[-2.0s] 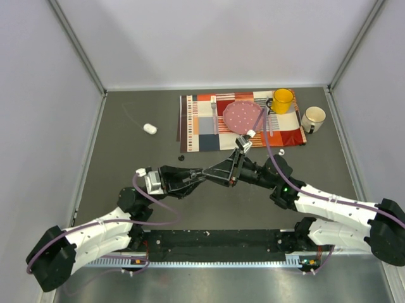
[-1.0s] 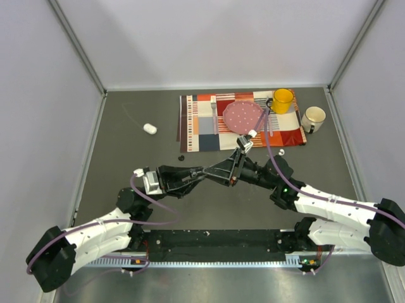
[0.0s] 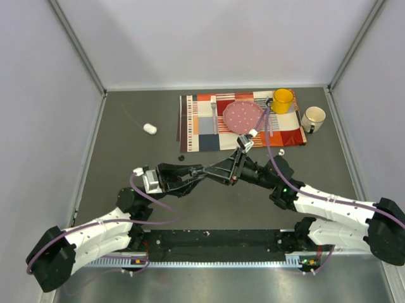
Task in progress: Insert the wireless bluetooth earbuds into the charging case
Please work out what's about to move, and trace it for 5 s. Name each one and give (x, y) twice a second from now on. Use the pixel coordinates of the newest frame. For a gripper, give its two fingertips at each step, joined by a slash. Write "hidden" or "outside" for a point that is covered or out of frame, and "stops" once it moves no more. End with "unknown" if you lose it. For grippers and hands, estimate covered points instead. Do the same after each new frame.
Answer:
robot's left gripper: (201, 165)/(205, 175) (202, 165)/(205, 174) (202, 166)/(205, 173) (198, 166)/(201, 171) (203, 171)/(206, 176) (205, 173)/(207, 180) (201, 177)/(203, 185) (198, 174)/(201, 182) (202, 168)/(205, 175) stops
robot's right gripper: (203, 169)/(203, 172) (203, 169)/(202, 171) (203, 169)/(202, 171) (212, 167)/(219, 164) (208, 176)/(220, 170) (207, 178)/(219, 172) (209, 171)/(218, 165) (216, 154)/(225, 150) (209, 170)/(213, 166) (204, 172)/(208, 170) (202, 170)/(207, 167)

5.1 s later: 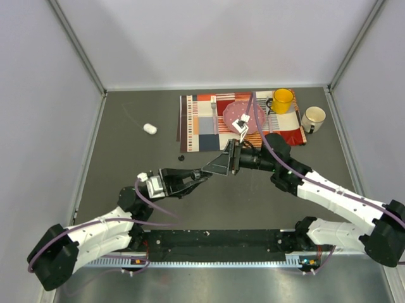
robot's right gripper: (202, 167)/(207, 164) (204, 169)/(208, 164) (202, 176)/(209, 170) (203, 174)/(208, 168) (202, 166)/(207, 162) (203, 168)/(205, 166) (203, 168)/(203, 168) (202, 170)/(201, 171) stops

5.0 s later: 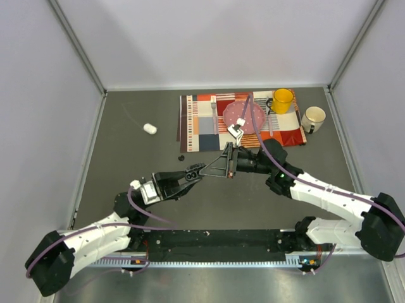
robot's right gripper: (200, 172)/(200, 172) (200, 172)/(201, 171) (201, 171)/(201, 171) (201, 171)/(202, 170) (201, 170)/(202, 170) (202, 169)/(207, 166) (223, 156)/(231, 156) (206, 170)/(210, 171) (204, 167)/(205, 169) (203, 172)/(205, 173) (200, 172)/(200, 173)

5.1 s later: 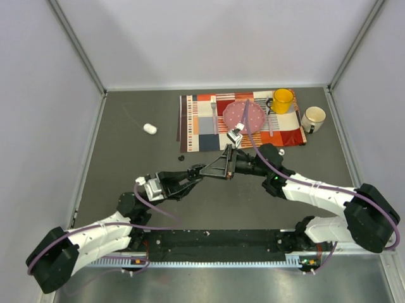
black charging case: (196, 172) (196, 172) (196, 173) (196, 172) (187, 170) (172, 168) stops
robot's left gripper: (199, 171)/(202, 177) (198, 171)/(201, 177) (198, 171)/(201, 178) (199, 172)/(202, 178) (191, 168)/(195, 174) (173, 165)/(178, 171) (174, 165)/(178, 171) stops
robot's right gripper: (200, 171)/(200, 172) (200, 172)/(200, 172) (201, 172)/(201, 172) (201, 171)/(202, 172) (212, 167)/(219, 167) (249, 151)/(259, 157) (297, 153)/(302, 160) (308, 150)/(311, 154) (307, 142)/(310, 146) (304, 139)/(307, 143) (304, 140)/(306, 142)

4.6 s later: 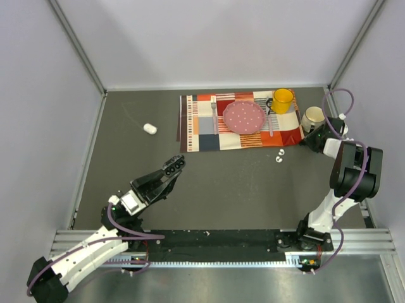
black earbud: (302, 144) (302, 144) (301, 145) (296, 156) (296, 156) (296, 156) (295, 156) (295, 156) (294, 156) (292, 157) (290, 158)
robot's right gripper: (305, 140)/(307, 143) (304, 140)/(306, 141) (305, 142)/(305, 142) (302, 155)/(302, 155) (301, 161)/(302, 163) (300, 153)/(302, 155) (297, 153)/(299, 154) (296, 153)/(298, 155) (295, 155)/(297, 158) (295, 156)/(296, 157) (293, 156)/(293, 156)

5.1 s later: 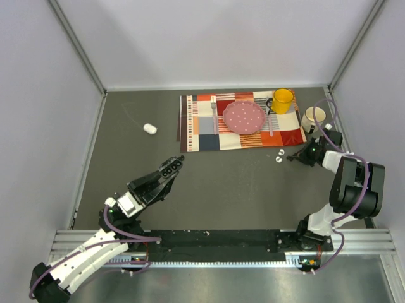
black earbud: (290, 158) (285, 167) (287, 166) (287, 166) (287, 166) (284, 165) (283, 167) (281, 168) stops
robot's right gripper: (293, 156)/(293, 156) (289, 164)/(289, 164) (286, 166)/(286, 166) (293, 160)/(297, 163) (287, 162)/(290, 165) (284, 163)/(287, 165) (284, 163)/(285, 164) (280, 164)/(283, 166) (283, 165)/(285, 167) (282, 167)/(284, 169) (279, 166)/(282, 168)

